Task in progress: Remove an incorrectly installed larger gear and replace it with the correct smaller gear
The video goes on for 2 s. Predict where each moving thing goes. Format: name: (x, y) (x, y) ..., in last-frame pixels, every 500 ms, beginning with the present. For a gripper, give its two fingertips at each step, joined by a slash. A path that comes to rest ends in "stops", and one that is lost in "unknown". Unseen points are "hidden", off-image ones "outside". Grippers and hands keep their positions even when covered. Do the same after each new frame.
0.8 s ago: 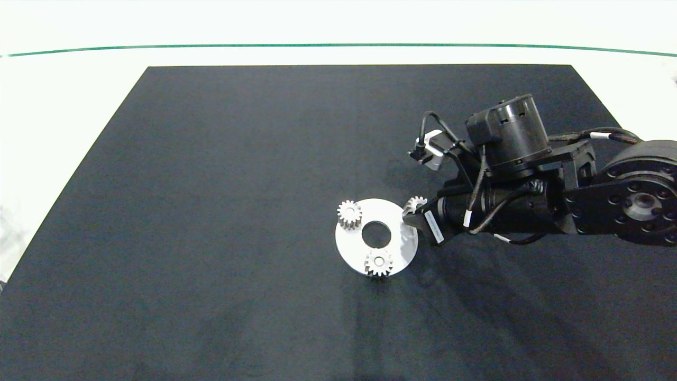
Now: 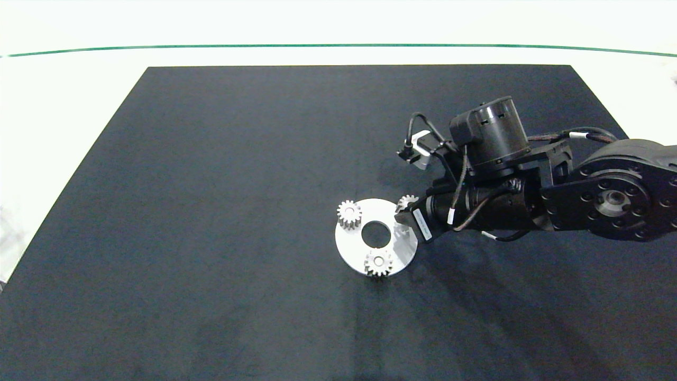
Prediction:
small silver gear: (408, 206) (402, 212) (401, 216) stops
robot's right gripper: (403, 210)/(410, 205) (397, 214)/(404, 210) (379, 227)/(422, 199) (394, 215)/(440, 187) (503, 185)/(570, 165)

